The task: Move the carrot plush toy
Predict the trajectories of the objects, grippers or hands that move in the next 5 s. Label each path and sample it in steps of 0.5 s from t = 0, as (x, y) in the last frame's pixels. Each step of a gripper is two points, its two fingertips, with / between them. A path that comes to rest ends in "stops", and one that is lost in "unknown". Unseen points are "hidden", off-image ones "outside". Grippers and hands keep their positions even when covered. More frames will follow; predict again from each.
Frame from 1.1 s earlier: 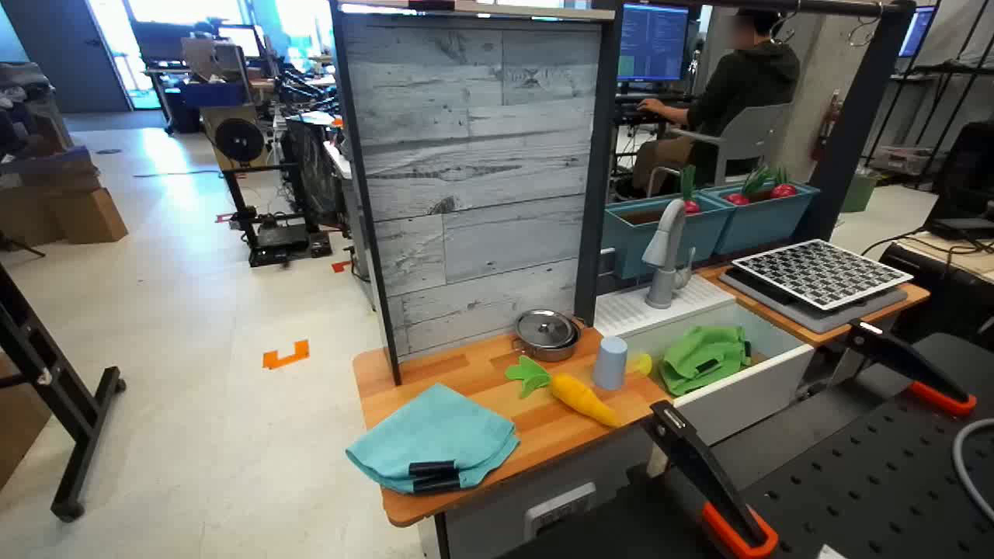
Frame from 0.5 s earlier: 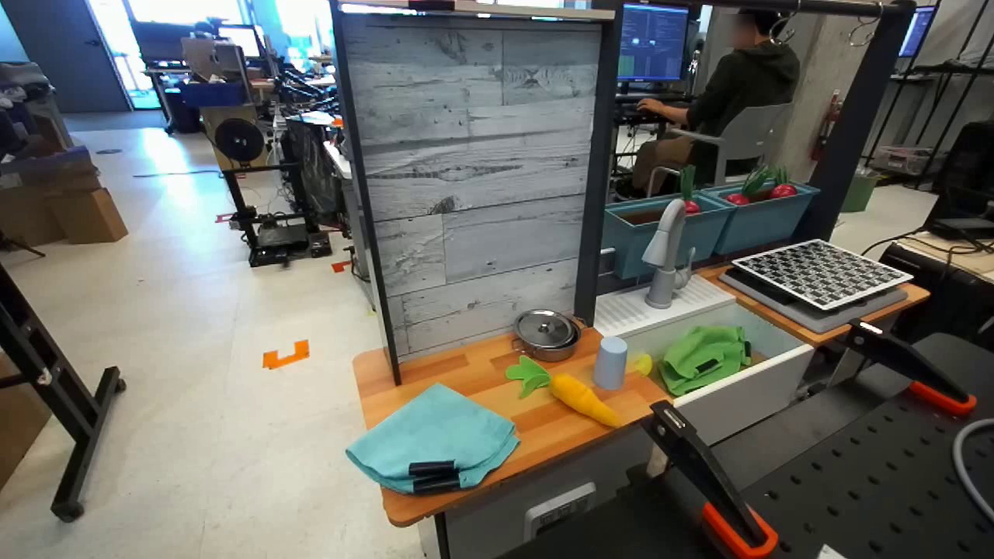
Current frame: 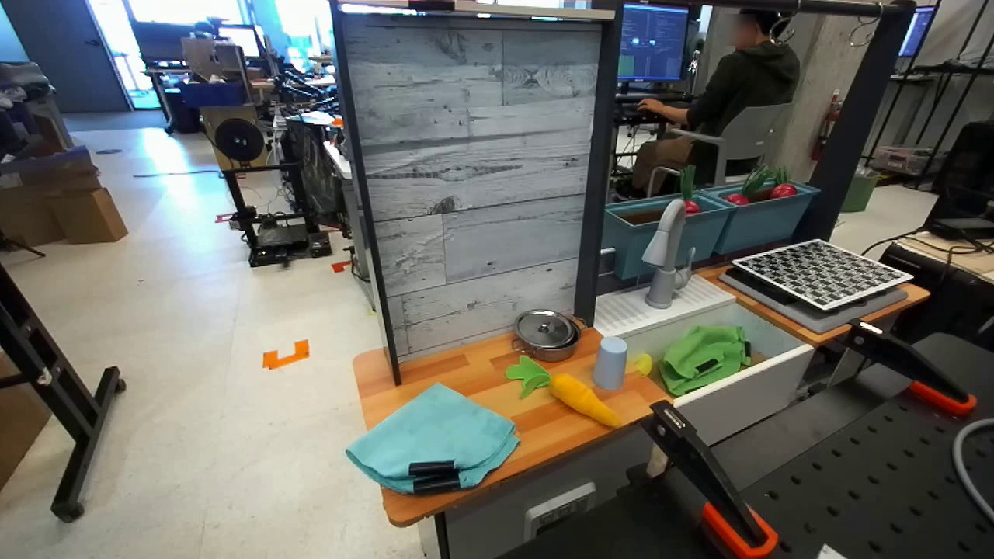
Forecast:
orange carrot plush toy: (568, 393) (568, 393) (568, 393) (568, 393) (568, 393) (568, 393) (568, 393) (568, 395) (565, 401) (559, 395) (548, 375)
gripper: outside (911, 115)/(728, 109) (783, 181)/(652, 175) (698, 241)/(600, 235) (659, 317)/(578, 315) (628, 368)/(557, 366) (614, 395)/(550, 391) (603, 388)/(549, 385) (578, 396)/(559, 396) (568, 394)/(559, 394) (552, 371)/(544, 370)

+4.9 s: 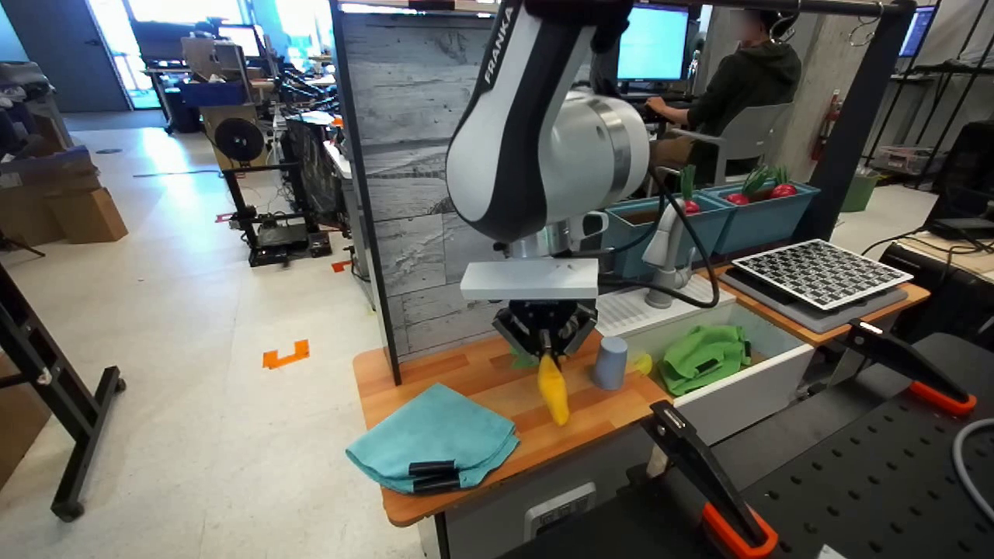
orange carrot plush toy: (550, 377) (535, 362) (521, 347) (508, 340) (499, 349) (490, 358) (485, 364) stops
gripper: (558, 377)/(550, 376) (505, 339)/(497, 337) (521, 335)/(514, 332) (523, 346)/(518, 342) (504, 350)/(500, 346) (498, 357)/(494, 353) (504, 373)/(495, 365) (513, 375)/(483, 354) (512, 378)/(469, 355) (510, 364)/(456, 339) (518, 363)/(461, 338)

